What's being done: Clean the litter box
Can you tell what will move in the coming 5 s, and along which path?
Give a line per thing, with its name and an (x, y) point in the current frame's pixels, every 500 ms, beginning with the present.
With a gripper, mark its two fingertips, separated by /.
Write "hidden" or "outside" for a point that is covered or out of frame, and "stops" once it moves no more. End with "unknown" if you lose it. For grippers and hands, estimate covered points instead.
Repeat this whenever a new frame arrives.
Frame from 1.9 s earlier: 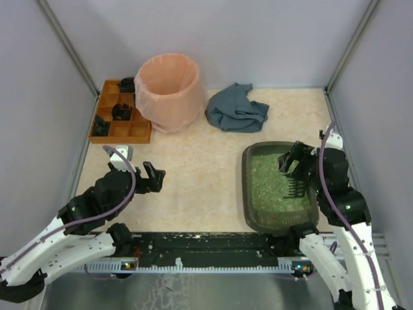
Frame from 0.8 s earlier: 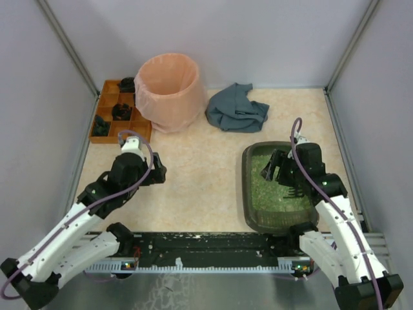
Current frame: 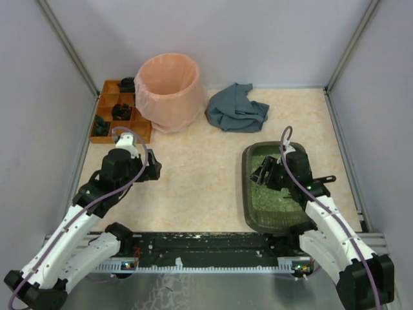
dark litter box with green litter: (280, 187) (280, 187) (278, 187) (257, 180) (215, 173) stops
black slotted scoop: (303, 185) (303, 185) (302, 184) (280, 175) (233, 161) stops
robot's left gripper: (137, 165)/(159, 164) (137, 166)/(159, 165) (138, 166)/(160, 165) (139, 167)/(161, 166) (139, 166)/(160, 165) (138, 165)/(160, 165) (138, 165)/(160, 165) (140, 165)/(162, 165) (143, 165)/(164, 166) (146, 164)/(167, 167) (151, 161)/(170, 168)
robot's right gripper: (249, 177)/(260, 181) (243, 176)/(252, 179) (237, 182)/(242, 183) (218, 179)/(223, 180) (177, 179)/(182, 179) (175, 174)/(188, 171) (196, 162)/(210, 157) (232, 156)/(247, 154) (250, 147)/(265, 148) (241, 149)/(253, 149) (242, 148)/(248, 148)

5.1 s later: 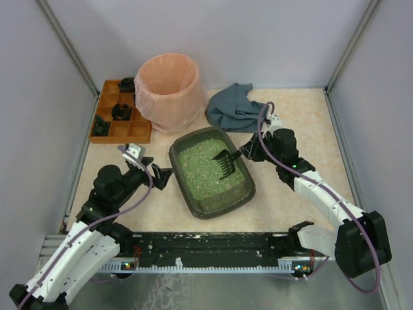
black slotted scoop: (230, 161) (229, 160) (222, 159) (224, 160) (221, 160) (217, 161) (217, 160) (218, 159) (217, 157) stops
robot's left gripper: (154, 158)/(173, 168) (176, 149)/(188, 167) (176, 148)/(187, 168) (179, 153)/(188, 171) (206, 152)/(211, 172) (214, 149)/(219, 167) (219, 146)/(223, 160) (220, 146)/(223, 154) stops
robot's right gripper: (240, 148)/(244, 148) (236, 147)/(238, 147) (215, 147)/(217, 146) (219, 148)/(221, 147) (220, 147)/(222, 146) (217, 148)/(219, 147) (216, 146)/(218, 145) (219, 144)/(221, 143) (218, 142)/(231, 138) (214, 137)/(226, 134) (214, 143)/(220, 143)

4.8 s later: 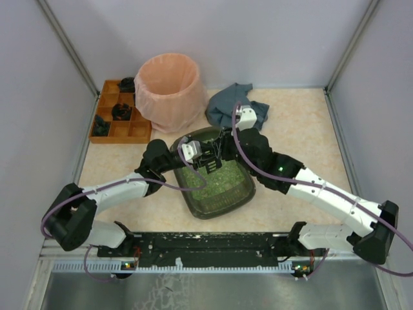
black slotted scoop: (216, 156) (215, 156) (215, 156) (217, 154) (220, 151) (225, 150) (227, 151) (228, 152) (227, 152) (226, 153) (222, 155)
robot's left gripper: (220, 148)/(222, 153) (219, 148)/(221, 153) (220, 149)/(221, 154) (219, 146)/(222, 155) (199, 134)/(209, 146) (180, 156)/(193, 158) (185, 164)/(194, 165) (175, 159)/(188, 159) (175, 171)/(185, 171) (173, 166)/(179, 166) (165, 161)/(177, 162)
robot's right gripper: (213, 141)/(220, 140) (215, 144)/(220, 144) (215, 146)/(220, 145) (217, 145)/(220, 144) (224, 140)/(226, 139) (230, 140)/(232, 140) (233, 141)/(236, 141) (233, 142)/(236, 141) (233, 143)/(235, 142) (232, 143)/(235, 143) (225, 147)/(227, 147)

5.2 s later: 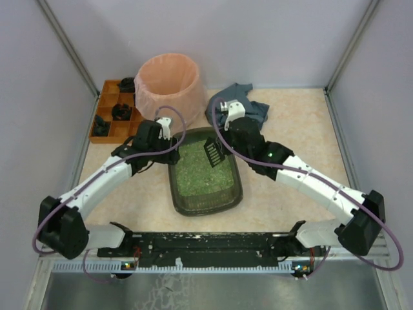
black slotted scoop: (219, 149) (216, 141) (204, 140) (198, 139) (196, 142) (202, 144) (201, 151) (207, 159) (209, 155) (216, 157) (217, 154)
robot's left gripper: (165, 154)/(179, 157) (147, 149)/(165, 151) (137, 164)/(159, 161) (129, 170)/(150, 162) (121, 166)/(143, 158) (125, 165)/(147, 161) (129, 165)/(150, 161) (131, 164)/(153, 161) (144, 161)/(165, 160) (157, 149)/(177, 148) (155, 141)/(173, 139)
robot's right gripper: (218, 139)/(220, 138) (210, 134)/(212, 132) (204, 136)/(205, 134) (192, 139)/(193, 137) (186, 145)/(187, 143) (199, 135)/(200, 134) (202, 143)/(204, 143) (211, 154)/(213, 154) (224, 149)/(226, 150) (234, 153)/(234, 155) (236, 151)/(237, 153)

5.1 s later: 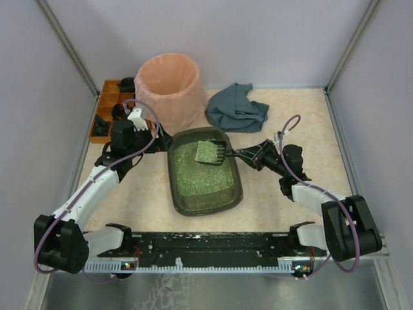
black slotted scoop: (217, 153) (213, 158) (212, 157) (213, 156) (214, 131) (206, 89) (192, 70) (181, 68) (189, 86) (209, 122) (209, 142)
small pale green clump: hidden hidden (203, 152) (203, 152) (204, 127) (197, 85) (179, 80) hidden hidden hidden hidden
robot's left gripper: (156, 140)/(173, 138) (157, 138)/(174, 138) (154, 136)/(172, 138) (149, 142)/(167, 144) (140, 155)/(159, 154) (139, 161)/(158, 159) (139, 161)/(158, 159) (139, 162)/(158, 159) (140, 162)/(159, 160) (140, 162)/(159, 160) (126, 164)/(146, 158)
robot's right gripper: (236, 151)/(236, 152) (235, 154)/(235, 155) (234, 153)/(234, 154) (233, 152)/(233, 154) (233, 136)/(233, 138) (227, 77)/(228, 79) (199, 67)/(201, 68) (177, 76)/(179, 75) (197, 58)/(200, 56) (224, 113)/(227, 112) (202, 140)/(205, 139)

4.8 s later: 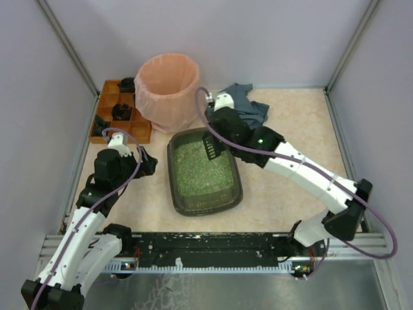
black slotted scoop: (215, 143) (198, 140) (207, 145) (209, 144) (207, 144) (200, 141) (201, 143) (198, 140) (206, 145) (202, 153) (199, 155)
robot's left gripper: (136, 162)/(155, 159) (115, 168)/(135, 157) (122, 173)/(142, 163) (135, 175)/(150, 165) (139, 175)/(153, 165) (143, 176)/(156, 165) stops
robot's right gripper: (214, 138)/(216, 137) (196, 145)/(198, 144) (201, 145)/(203, 144) (201, 145)/(202, 144) (201, 146)/(202, 145) (200, 144)/(202, 142) (193, 138)/(196, 137) (202, 133)/(204, 132) (204, 147)/(206, 146) (206, 158)/(208, 157) (194, 150)/(196, 150)

